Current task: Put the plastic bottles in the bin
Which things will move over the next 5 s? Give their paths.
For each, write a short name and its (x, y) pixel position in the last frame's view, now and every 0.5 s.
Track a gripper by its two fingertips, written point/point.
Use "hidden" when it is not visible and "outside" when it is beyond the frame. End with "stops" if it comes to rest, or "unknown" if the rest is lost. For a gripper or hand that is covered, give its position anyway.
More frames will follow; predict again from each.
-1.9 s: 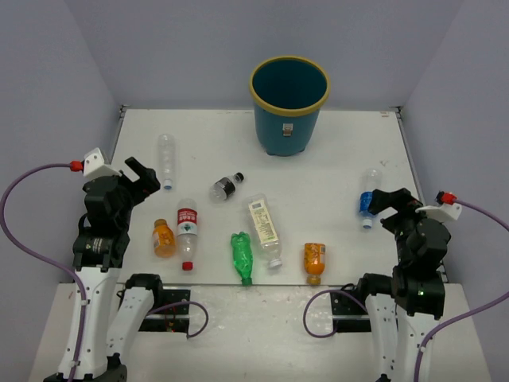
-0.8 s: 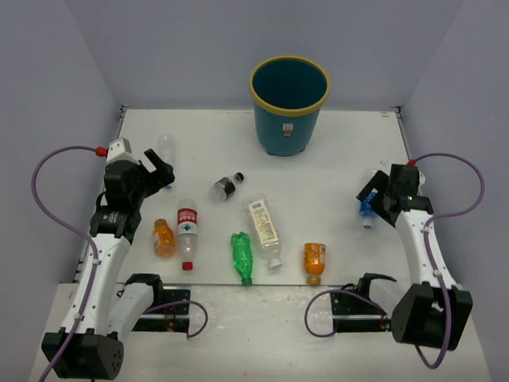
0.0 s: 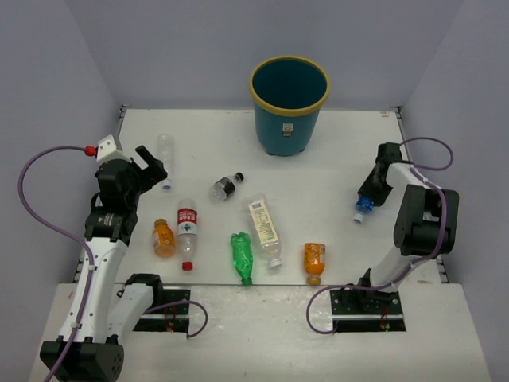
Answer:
clear bottle with blue label: (369, 196) (362, 90) (316, 33) (291, 79) (278, 103) stops
clear unlabelled bottle: (166, 161) (166, 161) (166, 161) (166, 161) (166, 161) (167, 161) (170, 161) (171, 149) (216, 108) (261, 53) (291, 88)
robot's left gripper: (134, 176)/(160, 162) (133, 177)/(159, 162) (130, 179)/(156, 163) (136, 180)/(161, 165) (136, 174)/(161, 160) (146, 173)/(168, 164) (160, 164)/(181, 159) (165, 154)/(180, 152) (214, 104)/(229, 114) (258, 40)/(274, 45) (273, 55)/(299, 60)
robot's right gripper: (363, 199)/(371, 205) (348, 95)/(361, 98) (304, 25)/(318, 26) (282, 74)/(308, 75) (300, 50)/(331, 51) (328, 170)/(355, 176) (336, 177)/(362, 185) (332, 181)/(358, 187) (318, 186)/(341, 186) (323, 189)/(347, 188) (326, 191)/(351, 192)

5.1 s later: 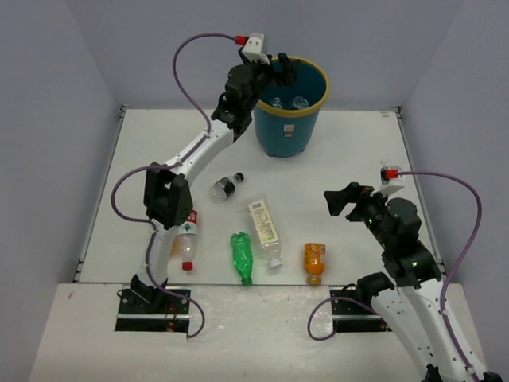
clear unlabelled bottle: (298, 106) (282, 106) stops
orange bottle: (314, 263) (314, 263) (314, 263) (314, 261) (313, 256) (309, 117) (291, 86) hidden hidden hidden hidden
clear bottle with red label: (187, 232) (187, 232) (187, 232) (187, 232) (187, 232) (187, 232) (187, 232) (187, 232) (187, 232) (191, 233) (193, 209)
robot's left gripper: (272, 56)/(299, 61) (229, 58)/(261, 60) (172, 183)/(200, 177) (171, 204)/(198, 195) (171, 206)/(198, 198) (171, 211)/(198, 201) (167, 226)/(194, 214) (168, 229)/(194, 217) (174, 225)/(201, 215) (182, 229)/(205, 222) (184, 217)/(199, 212)
robot's right gripper: (326, 192)/(352, 193) (322, 206)/(346, 211) (315, 232)/(337, 240) (301, 251)/(324, 258) (304, 245)/(319, 249) (308, 109)/(327, 109) (284, 56)/(307, 56) (296, 68)/(329, 68) (313, 166)/(340, 166) (325, 187)/(351, 190) (328, 194)/(355, 198)

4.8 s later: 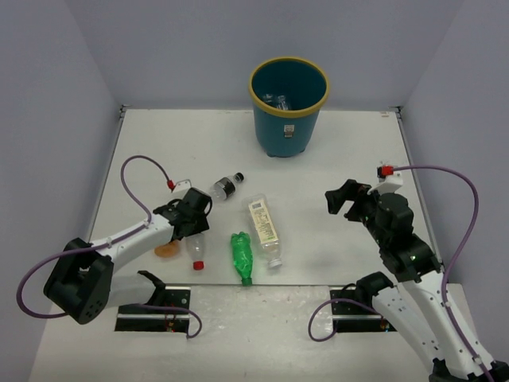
clear bottle with red label: (193, 232) (193, 165) (241, 38) (271, 52) (280, 104) (307, 100) stops
large clear bottle with cream label: (263, 230) (263, 230) (263, 230) (263, 230) (263, 230) (263, 230) (263, 230) (264, 231) (270, 223) (294, 154) (310, 44)
robot's left gripper: (187, 228)/(201, 224) (182, 167)/(198, 162) (233, 27)/(251, 27) (263, 42)/(282, 40) (265, 44)/(293, 46) (210, 103)/(240, 105) (191, 188)/(219, 185) (189, 207)/(215, 203) (188, 210)/(215, 206) (189, 210)/(215, 206) (193, 212)/(219, 209)
robot's right gripper: (328, 192)/(354, 196) (329, 195)/(356, 201) (330, 197)/(357, 203) (331, 197)/(358, 203) (328, 198)/(355, 203) (318, 205)/(342, 206) (273, 234)/(296, 226) (250, 237)/(274, 225) (259, 228)/(276, 224) (278, 167)/(300, 165) (298, 29)/(324, 32)

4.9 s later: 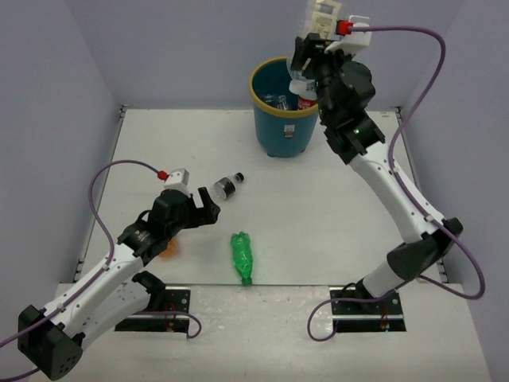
large clear bottle with cream label: (314, 37) (294, 69) (279, 89) (274, 92) (274, 92) (274, 92) (274, 92) (274, 92) (276, 91) stops
orange bottle: (164, 238) (164, 238) (164, 238) (164, 238) (164, 238) (168, 236) (207, 146) (265, 88) (304, 75) (309, 101) (309, 101)
robot's left gripper: (193, 211)/(218, 208) (193, 215)/(218, 212) (186, 219)/(212, 212) (153, 221)/(178, 202) (149, 242)/(172, 223) (164, 247)/(178, 235) (194, 164)/(211, 157) (280, 63)/(297, 68) (295, 72)/(317, 81) (283, 47)/(309, 57) (197, 138)/(226, 138)
robot's right gripper: (301, 38)/(327, 41) (280, 49)/(305, 49) (283, 48)/(316, 49) (315, 146)/(343, 150) (329, 164)/(355, 173) (331, 165)/(357, 174) (338, 171)/(363, 182) (345, 175)/(370, 187) (346, 178)/(373, 190) (335, 178)/(362, 186) (312, 185)/(336, 185)

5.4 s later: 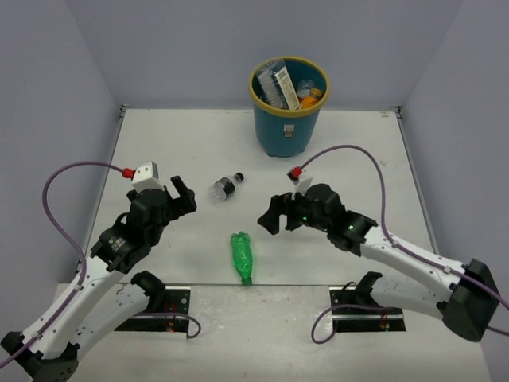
green bottle: (242, 257) (239, 258) (247, 255) (270, 184) (310, 47) (308, 62) (306, 102) stops
small bottle with black label: (227, 186) (227, 186) (227, 186) (227, 186) (227, 186) (227, 186) (227, 186) (227, 186) (227, 186) (227, 185) (231, 171)
robot's left gripper: (164, 200)/(192, 192) (161, 204)/(189, 194) (160, 205)/(188, 194) (165, 205)/(193, 195) (170, 207)/(198, 198) (173, 207)/(201, 198) (182, 203)/(209, 197) (200, 176)/(227, 177) (215, 173)/(239, 182) (218, 186)/(236, 194) (225, 178)/(238, 183)
robot's right gripper: (259, 221)/(280, 211) (221, 255)/(244, 242) (240, 253)/(254, 247) (263, 173)/(281, 170) (306, 29)/(329, 31) (289, 50)/(317, 51) (295, 48)/(327, 50) (312, 143)/(340, 146) (324, 188)/(350, 191) (323, 191)/(349, 195) (324, 192)/(351, 196)

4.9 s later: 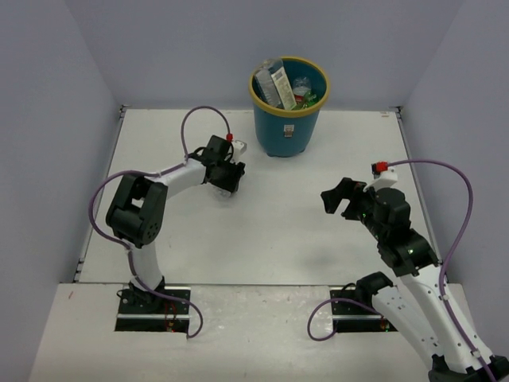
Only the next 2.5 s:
small bottle with black label: (228, 183) (241, 120) (270, 45) (298, 73) (299, 93) (301, 94)
robot's left gripper: (224, 183)/(236, 189) (238, 117)/(252, 124) (272, 39)/(287, 45) (289, 64)/(314, 68) (285, 61)/(311, 64) (217, 100)/(248, 104)

